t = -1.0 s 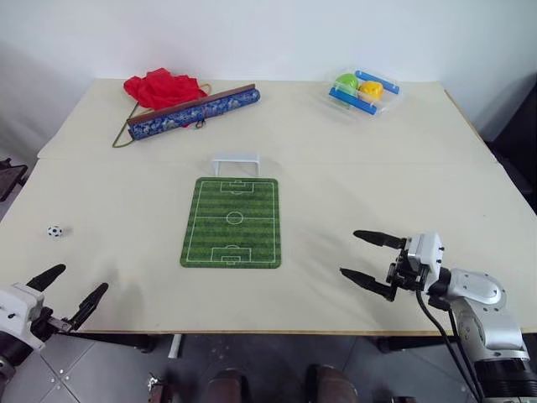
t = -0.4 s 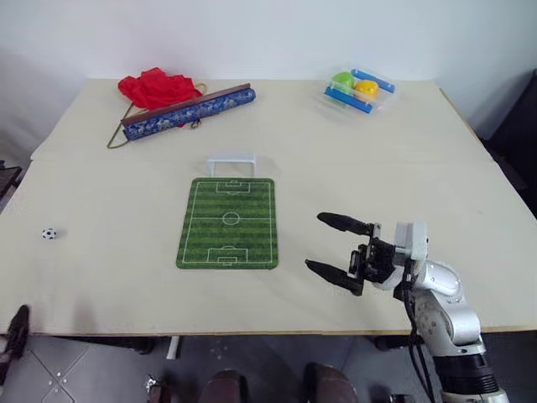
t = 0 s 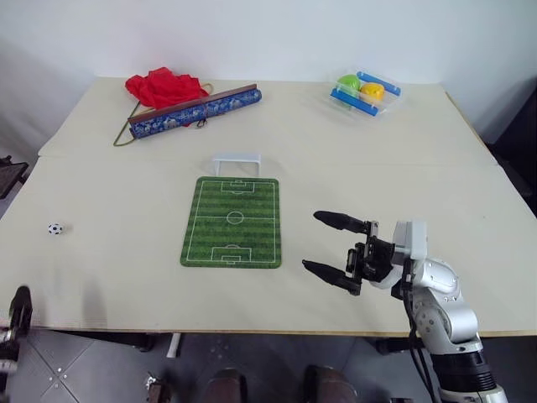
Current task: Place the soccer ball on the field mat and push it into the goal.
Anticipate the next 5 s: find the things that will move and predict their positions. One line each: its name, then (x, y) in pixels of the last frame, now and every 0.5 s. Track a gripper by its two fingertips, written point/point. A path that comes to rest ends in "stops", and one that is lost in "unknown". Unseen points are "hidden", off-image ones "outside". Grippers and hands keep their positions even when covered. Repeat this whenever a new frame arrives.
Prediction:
small soccer ball: (55, 228) hidden (41, 238) (115, 240) (208, 242) (221, 251) (224, 251) (220, 252) (226, 250) (224, 250) (226, 216)
left gripper: (23, 286)/(25, 290) (3, 228)/(49, 215) (34, 238)/(57, 232) (115, 236)/(125, 242) (214, 235)/(216, 251) (227, 246)/(228, 260) (233, 243)/(233, 267) (211, 228)/(214, 259) (190, 283)/(190, 288) (228, 259)/(229, 264) (187, 245)/(189, 250)
right gripper: (313, 214)/(302, 261) (313, 209)/(300, 254) (321, 214)/(305, 257) (339, 227)/(325, 270) (360, 241)/(349, 286) (358, 232)/(340, 276) (351, 231)/(332, 274) (344, 231)/(326, 274) (340, 230)/(330, 277) (342, 239)/(331, 284) (351, 224)/(331, 263)

